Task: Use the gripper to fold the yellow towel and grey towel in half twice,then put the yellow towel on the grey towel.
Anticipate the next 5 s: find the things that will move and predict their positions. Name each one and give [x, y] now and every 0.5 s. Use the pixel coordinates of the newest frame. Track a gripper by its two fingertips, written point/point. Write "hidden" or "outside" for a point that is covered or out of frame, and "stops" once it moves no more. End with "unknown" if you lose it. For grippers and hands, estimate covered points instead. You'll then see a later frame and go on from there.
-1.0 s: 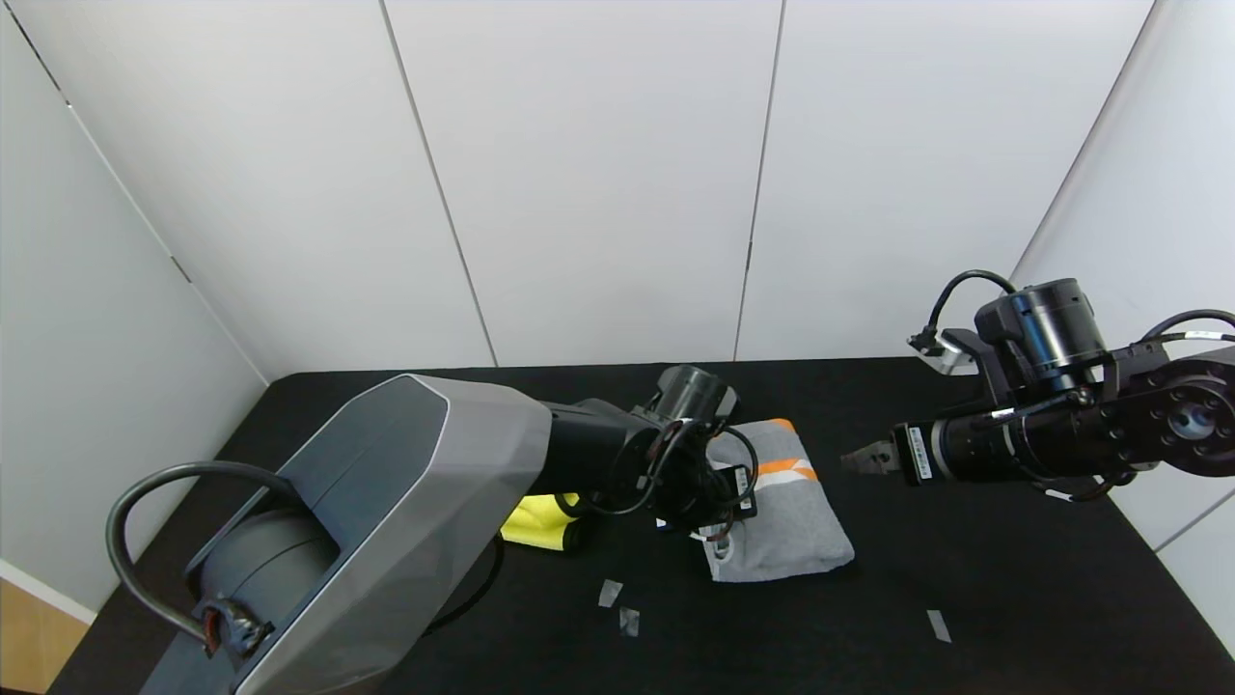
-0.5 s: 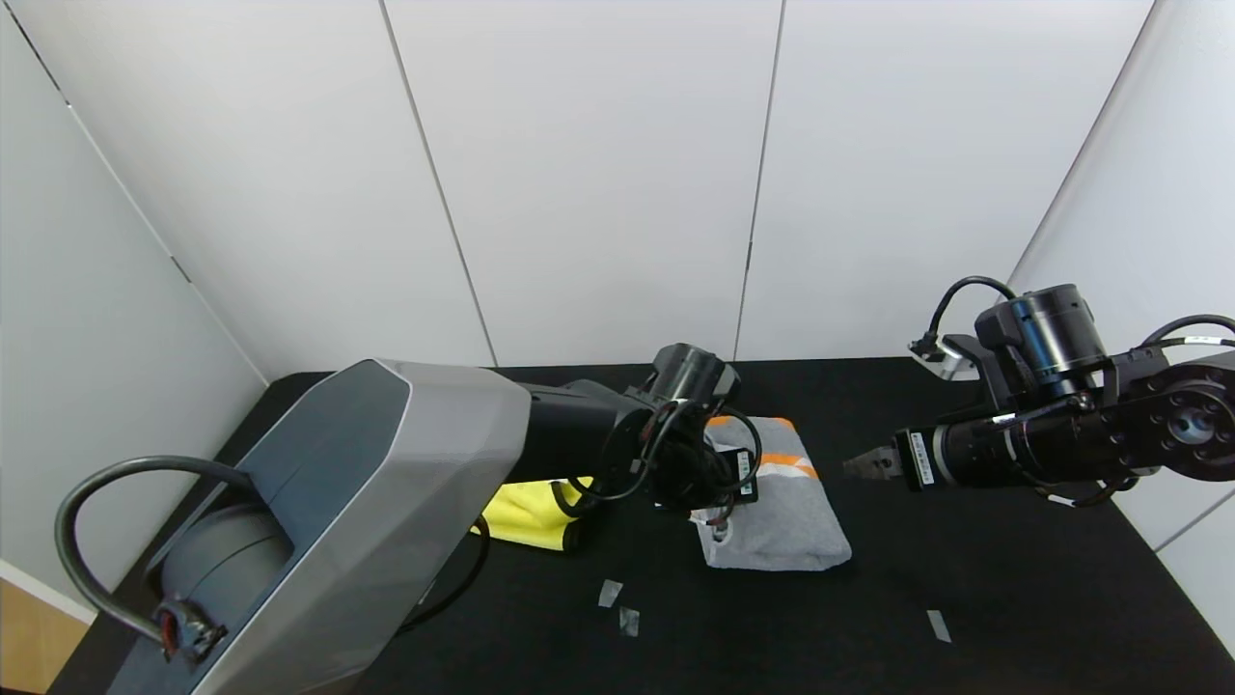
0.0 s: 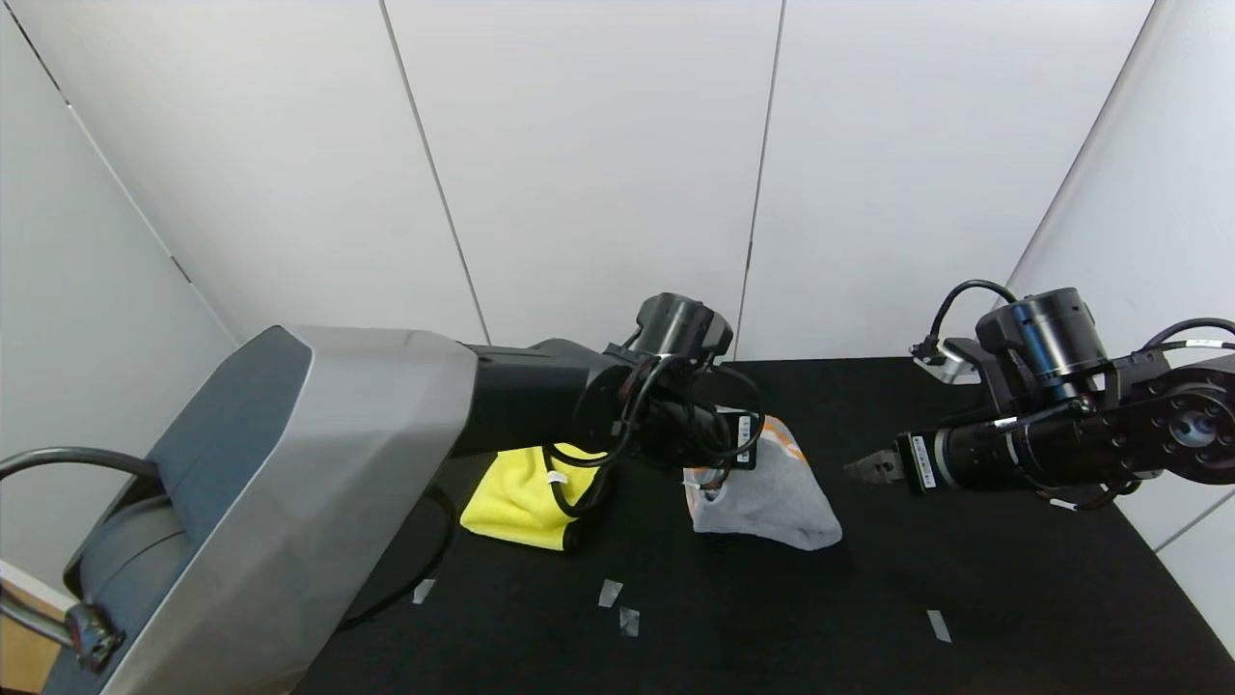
grey towel with orange stripes: [758, 483] [746, 436] [707, 406] [666, 378] [625, 349] [577, 378] [550, 418] [537, 450] [529, 473] stops
robot's left gripper: [731, 450]/[739, 450] [723, 390]/[731, 391] [699, 345]/[706, 348] [662, 302]/[668, 306] [612, 302]/[618, 306] [561, 325]/[567, 329] [532, 373]/[538, 377] [511, 430]/[516, 433] [486, 455]/[491, 458] [484, 467]/[489, 468] [466, 465]/[500, 474]
robot's right gripper: [855, 475]/[930, 469] [860, 480]/[935, 474] [857, 490]/[932, 483] [856, 498]/[930, 490] [853, 506]/[928, 497] [849, 512]/[924, 501] [848, 513]/[923, 503] [848, 516]/[922, 505] [840, 521]/[915, 508] stops

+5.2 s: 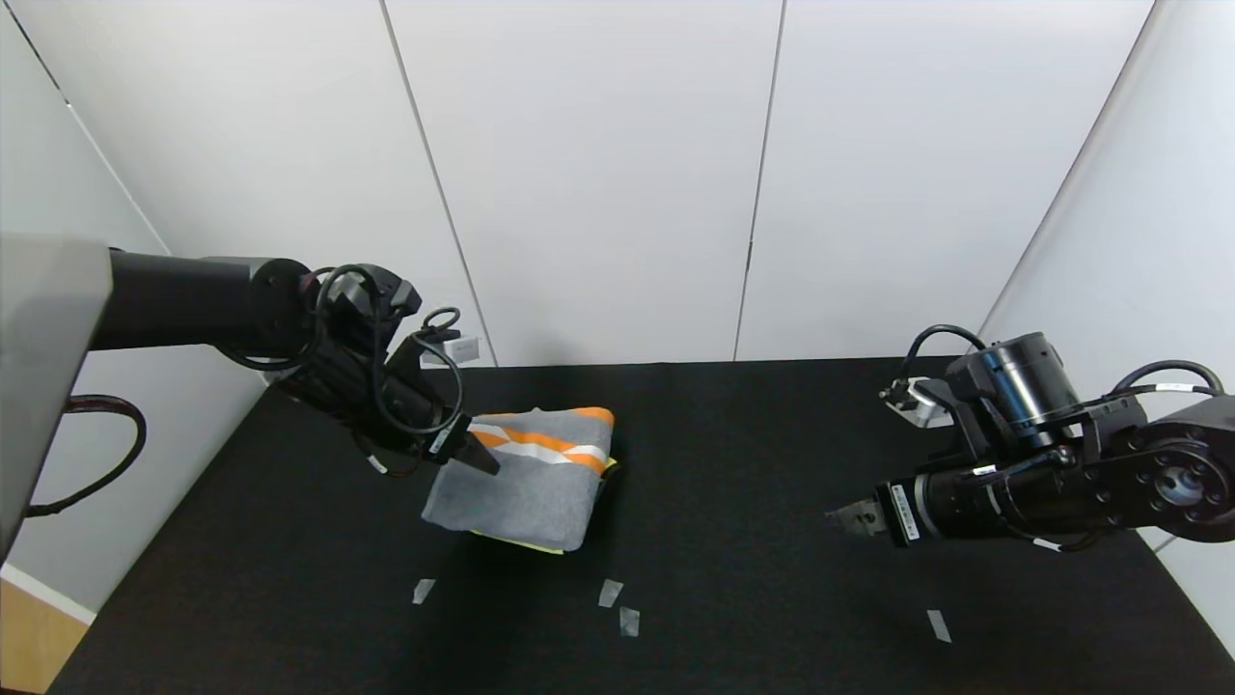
robot's left gripper: [444, 458]/[488, 471] [388, 435]/[451, 459] [378, 420]/[452, 443] [313, 458]/[402, 486] [178, 530]/[288, 581] outside outside outside outside outside outside
robot's right gripper: [837, 523]/[911, 508] [848, 503]/[926, 489] [871, 489]/[955, 478] [946, 497]/[1040, 485] [1088, 562]/[1193, 543] outside outside outside outside outside outside

